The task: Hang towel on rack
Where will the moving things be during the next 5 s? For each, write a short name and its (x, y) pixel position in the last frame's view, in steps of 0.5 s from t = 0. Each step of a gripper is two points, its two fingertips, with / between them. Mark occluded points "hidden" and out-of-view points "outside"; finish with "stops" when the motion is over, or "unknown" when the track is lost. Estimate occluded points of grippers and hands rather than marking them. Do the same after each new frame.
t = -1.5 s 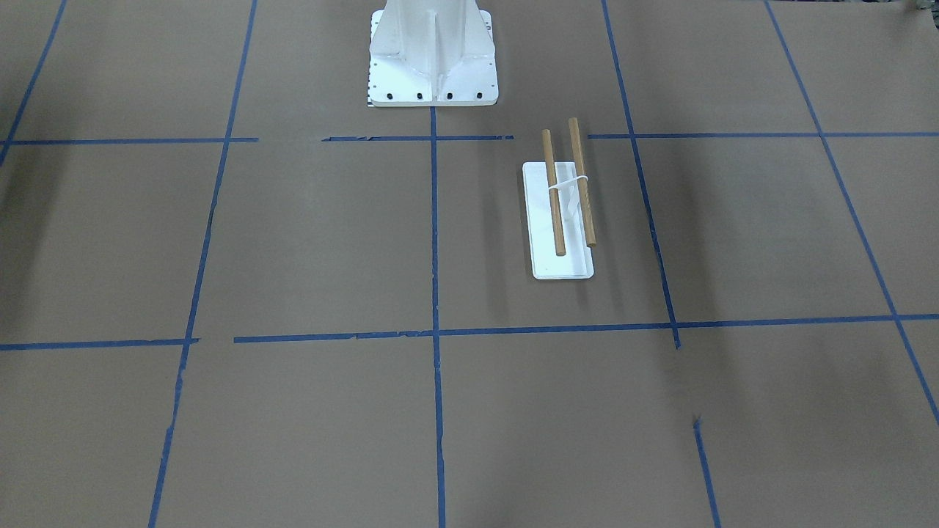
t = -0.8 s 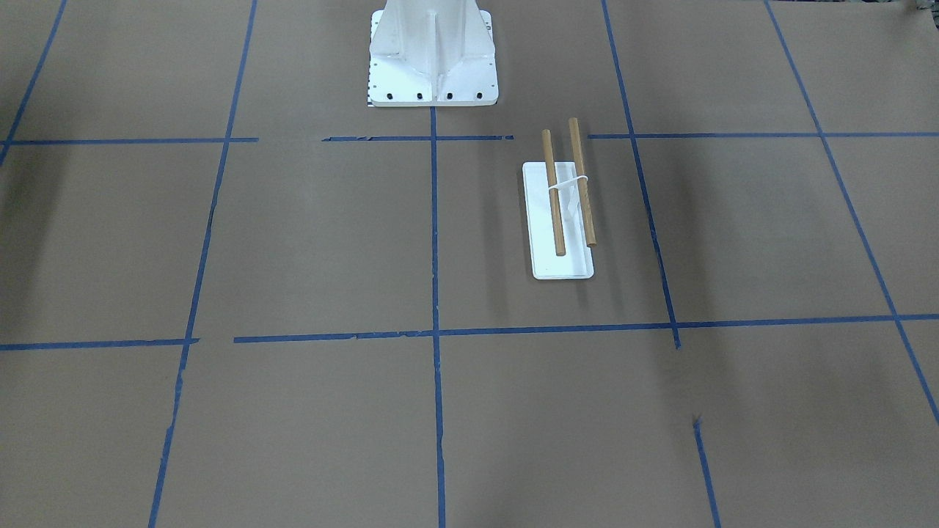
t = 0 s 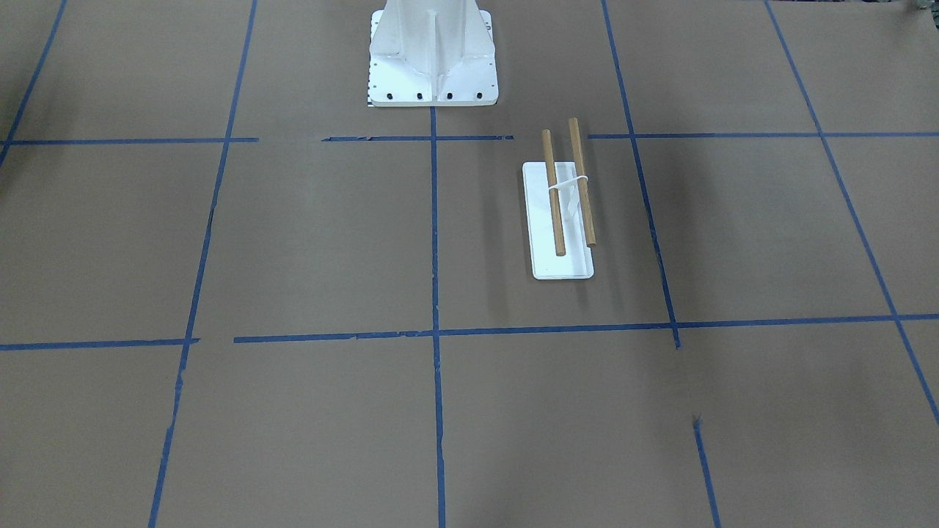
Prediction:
purple towel: hidden hidden hidden hidden hidden hidden (53, 306) (196, 238) (339, 169) (404, 137) (408, 134)
robot's left gripper: outside outside outside outside outside outside outside outside/(922, 239) (788, 243)/(765, 233) (575, 213)/(549, 210) (478, 183)/(447, 180)
robot's right gripper: outside outside outside outside outside outside (95, 295)/(88, 298) (277, 191)/(270, 195) (376, 111)/(371, 116) (416, 95)/(411, 100) (419, 93)/(414, 98)

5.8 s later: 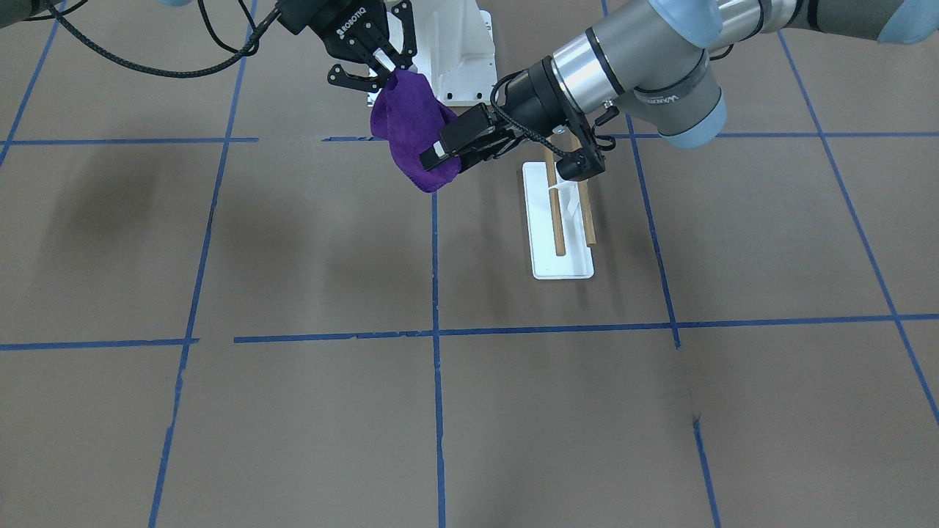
purple towel: (414, 129) (412, 129) (415, 137) (425, 161) (434, 186) (437, 192) (435, 181) (442, 172) (481, 167) (519, 163) (547, 167)
robot's left gripper: (451, 168)/(419, 164) (426, 165)/(421, 164) (424, 163)/(423, 162) (422, 161)/(421, 160) (422, 159)/(421, 159) (418, 145)/(417, 144) (415, 124)/(414, 123) (427, 116)/(425, 115) (435, 116)/(433, 115) (503, 106)/(502, 105) (559, 131)/(558, 131)
robot's right gripper: (423, 89)/(418, 94) (423, 88)/(418, 93) (423, 87)/(418, 92) (434, 70)/(403, 101) (427, 46)/(378, 96) (355, 47)/(308, 91) (272, 86)/(215, 113) (181, 135)/(111, 153) (67, 194)/outside outside outside

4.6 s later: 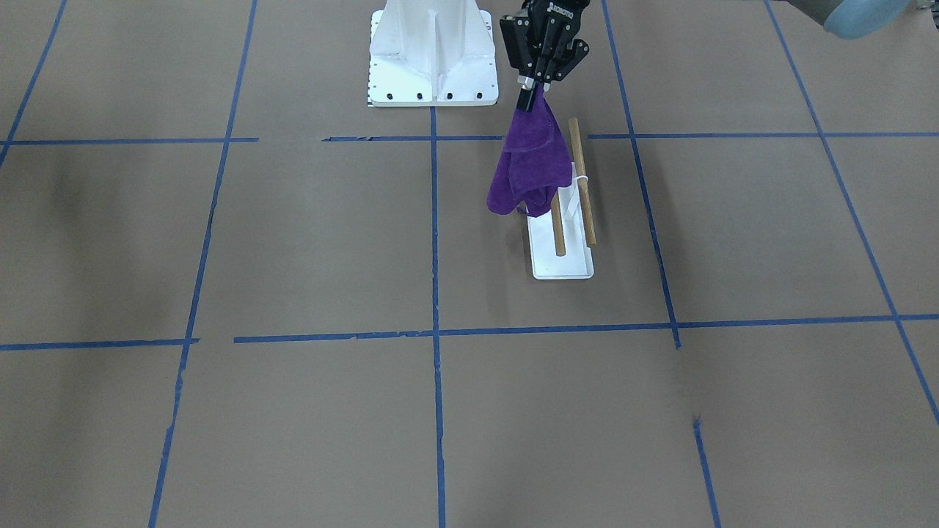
purple towel: (530, 161) (553, 169) (577, 176) (584, 184) (573, 193) (562, 195) stops
robot's left gripper: (523, 112)/(522, 112) (577, 140)/(576, 140) (647, 164)/(646, 164) (665, 178)/(663, 179) (672, 189)/(667, 191) (695, 179)/(648, 192) (742, 189)/(680, 200) (817, 240)/(748, 240) outside/(877, 262) outside outside

